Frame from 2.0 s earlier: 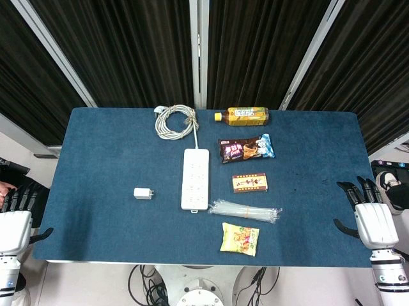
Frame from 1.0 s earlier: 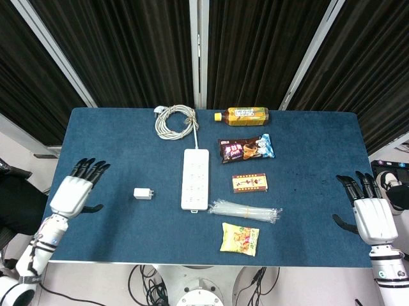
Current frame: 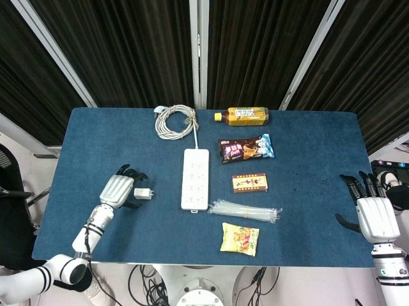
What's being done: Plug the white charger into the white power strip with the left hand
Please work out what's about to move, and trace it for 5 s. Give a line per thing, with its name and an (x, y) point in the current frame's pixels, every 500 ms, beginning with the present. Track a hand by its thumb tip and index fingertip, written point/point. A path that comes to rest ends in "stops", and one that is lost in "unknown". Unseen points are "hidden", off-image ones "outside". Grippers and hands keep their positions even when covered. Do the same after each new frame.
white charger: (143, 194) (143, 194) (143, 193) (135, 186) (132, 181) stops
left robot hand: (141, 205)/(148, 178) (144, 202)/(147, 184) (144, 200)/(147, 187) (135, 192)/(139, 179) (130, 187)/(137, 174) (131, 186)/(142, 171) (133, 187)/(144, 171) (132, 190)/(141, 168) (131, 191)/(138, 170) (131, 190)/(136, 172) (131, 189)/(134, 174)

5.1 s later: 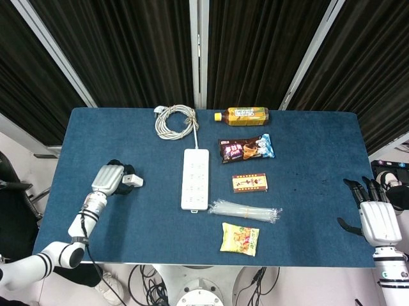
white charger: (133, 180) (137, 180) (161, 169) (184, 164) (188, 171) stops
left robot hand: (131, 189)/(134, 174) (136, 187)/(138, 174) (161, 176)/(164, 161) (182, 171)/(190, 156) (186, 178)/(194, 162) (187, 179)/(194, 163) (186, 178)/(192, 163) (186, 179)/(192, 164) (187, 179)/(194, 164) (188, 180)/(197, 166) (188, 180)/(199, 164)
right robot hand: (338, 219)/(344, 180) (337, 218)/(343, 179) (337, 218)/(342, 179) (341, 219)/(348, 180) (343, 220)/(350, 181) (343, 220)/(350, 181) (343, 220)/(350, 181) (344, 220)/(351, 181) (346, 221)/(354, 182) stops

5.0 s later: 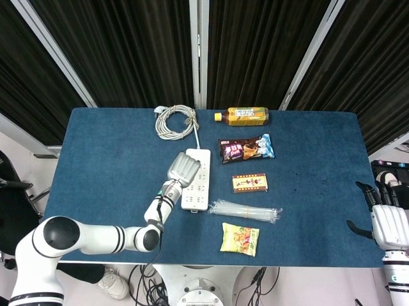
left robot hand: (188, 180)/(199, 164) (189, 178)/(202, 157) (194, 173)/(203, 153) (208, 166)/(209, 159) (210, 165)/(211, 160) (215, 168)/(213, 163) (213, 167)/(211, 163) (213, 170)/(212, 165) (217, 172)/(215, 168) (216, 173)/(215, 168) (197, 164)/(196, 155)

